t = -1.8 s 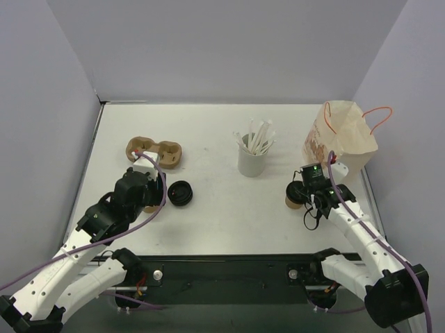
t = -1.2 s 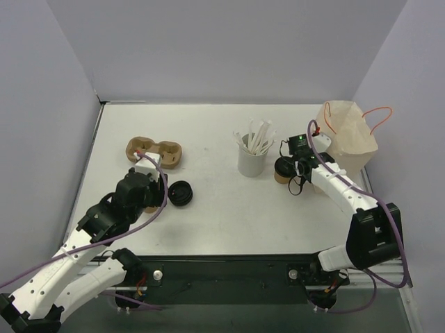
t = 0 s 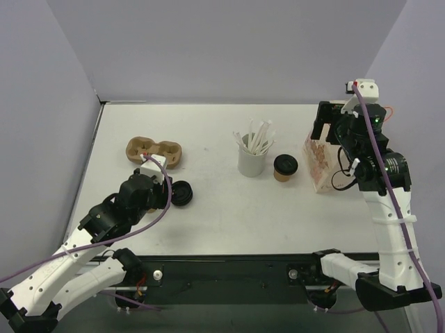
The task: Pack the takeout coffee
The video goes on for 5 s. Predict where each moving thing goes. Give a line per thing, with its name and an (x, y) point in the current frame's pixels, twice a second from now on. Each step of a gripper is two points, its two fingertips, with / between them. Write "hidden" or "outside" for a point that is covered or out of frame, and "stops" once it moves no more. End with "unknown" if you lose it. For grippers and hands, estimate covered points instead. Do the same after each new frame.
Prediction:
paper bag with orange handles: (339, 146) (339, 146) (339, 146) (353, 150) (347, 120) (280, 167) (261, 187) (243, 199) (237, 187) (234, 185) (237, 185)
robot's left gripper: (154, 186)/(171, 191) (155, 186)/(172, 192) (156, 187)/(173, 192) (156, 187)/(173, 193) (156, 187)/(173, 192) (148, 185)/(166, 188) (132, 183)/(151, 183) (121, 183)/(140, 181) stops
robot's right gripper: (316, 122)/(343, 124) (320, 133)/(345, 131) (324, 138)/(331, 137) (344, 135)/(344, 135) (341, 129)/(341, 129) (302, 173)/(302, 173) (287, 190)/(287, 190) (252, 201)/(252, 201) (243, 195)/(243, 195) (239, 195)/(239, 195) (243, 197)/(242, 182)

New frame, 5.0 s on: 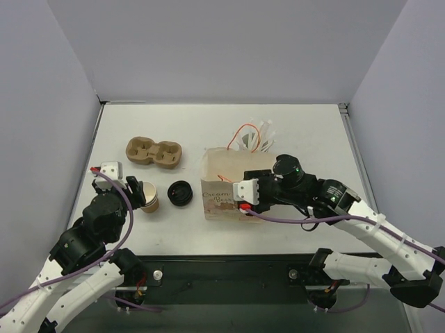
robot's left gripper: (122, 183)/(142, 182) (136, 171)/(156, 172) (144, 144)/(161, 143) (148, 147)/(163, 148) (149, 149)/(163, 150) (148, 147)/(161, 149) stops
robot's right gripper: (243, 198)/(243, 182) (245, 193)/(251, 176) (262, 199)/(274, 190) (273, 203)/(285, 196) (275, 202)/(289, 195) (275, 203)/(289, 195) stops

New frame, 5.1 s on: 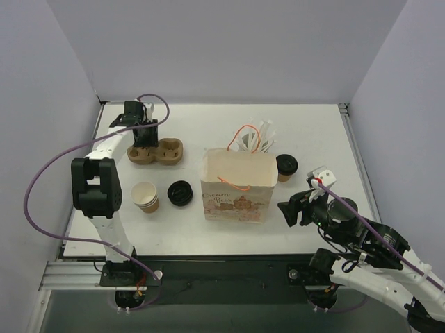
brown pulp cup carrier: (155, 150) (155, 150) (156, 150) (155, 149) (153, 147) (151, 146) (146, 128) (182, 131) (226, 143) (234, 153) (240, 151)
robot's left gripper: (147, 146)/(158, 146) (146, 146)/(161, 146) (148, 147)/(162, 148) (149, 148)/(159, 148) (148, 146)/(158, 145) (144, 145)/(154, 144) (136, 129)/(147, 128) (180, 113)/(192, 115) (216, 140)/(228, 143) (227, 147)/(237, 149) (234, 150)/(244, 150)
robot's right gripper: (278, 203)/(292, 195) (278, 203)/(292, 195) (278, 203)/(293, 195) (279, 203)/(293, 195) (279, 203)/(293, 195) (279, 203)/(293, 195) (278, 202)/(292, 194) (281, 205)/(295, 198) (286, 201)/(300, 198) (292, 175)/(307, 176) (283, 154)/(299, 156)

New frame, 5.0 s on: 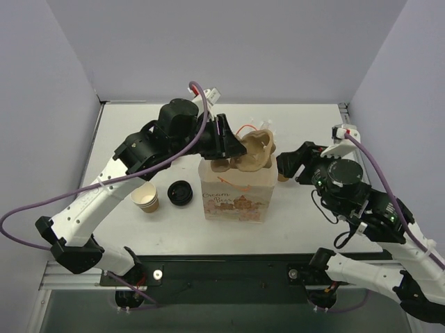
brown pulp cup carrier: (241, 151) (236, 156) (236, 161) (236, 167) (237, 172) (236, 176) (235, 182) (234, 189) hidden hidden hidden
robot's left gripper: (234, 150)/(244, 150) (229, 154)/(240, 154) (226, 158)/(238, 159) (227, 164)/(239, 164) (228, 169)/(241, 169) (225, 175)/(237, 176) (224, 180)/(236, 180) (221, 186)/(234, 187) (221, 186)/(240, 188) (218, 181)/(238, 184) (189, 160)/(206, 161)
robot's right gripper: (282, 154)/(297, 156) (278, 160)/(288, 163) (273, 172)/(276, 173) (274, 173)/(274, 173) (275, 177)/(275, 177) (276, 178)/(276, 178) (275, 179)/(275, 179) (275, 181)/(275, 181) (276, 180)/(276, 180) (275, 181)/(275, 181) (271, 176)/(277, 179)

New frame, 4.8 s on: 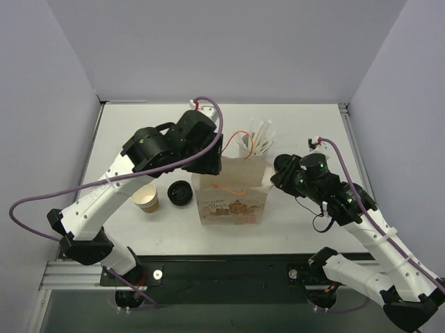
robot's left gripper: (201, 165)/(219, 168) (177, 165)/(192, 166) (181, 162)/(196, 164) (185, 171)/(197, 172) (204, 169)/(204, 169) (203, 177)/(203, 177) (199, 175)/(199, 175) (198, 174)/(198, 174) (198, 174)/(198, 174) (197, 174)/(197, 174) (194, 175)/(197, 176)
robot's right gripper: (272, 179)/(276, 181) (271, 166)/(279, 169) (272, 164)/(281, 167) (290, 154)/(299, 156) (292, 155)/(307, 159) (283, 157)/(303, 158) (278, 159)/(298, 157) (277, 164)/(296, 162) (279, 162)/(296, 161) (280, 162)/(296, 162) (286, 165)/(304, 165)

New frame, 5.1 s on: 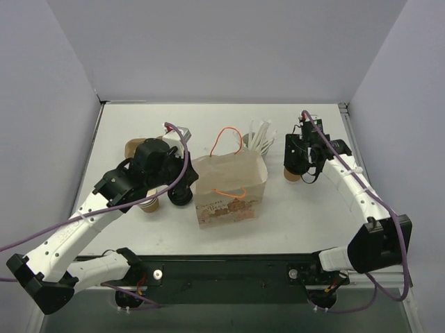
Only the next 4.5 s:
brown coffee cup with black lid: (294, 167) (281, 144) (260, 138) (236, 178) hidden hidden hidden hidden hidden hidden
paper bag with orange handles: (229, 188) (229, 189) (228, 188) (233, 190) (234, 195) (233, 198) (231, 200) (228, 202) (225, 202) (224, 196)
robot's left gripper: (192, 175)/(197, 176) (177, 170)/(189, 171) (186, 175)/(192, 176) (201, 171)/(201, 171) (204, 178)/(204, 178) (203, 189)/(203, 189) (199, 195)/(199, 195) (188, 187)/(196, 194) (181, 198)/(191, 205) (192, 192)/(192, 192)
robot's right gripper: (288, 162)/(306, 163) (287, 141)/(307, 139) (261, 144)/(281, 131) (233, 182)/(245, 162) (231, 221)/(235, 199) (232, 219)/(238, 199) (231, 208)/(239, 189) (230, 213)/(237, 193) (229, 217)/(236, 198) (233, 212)/(240, 194)

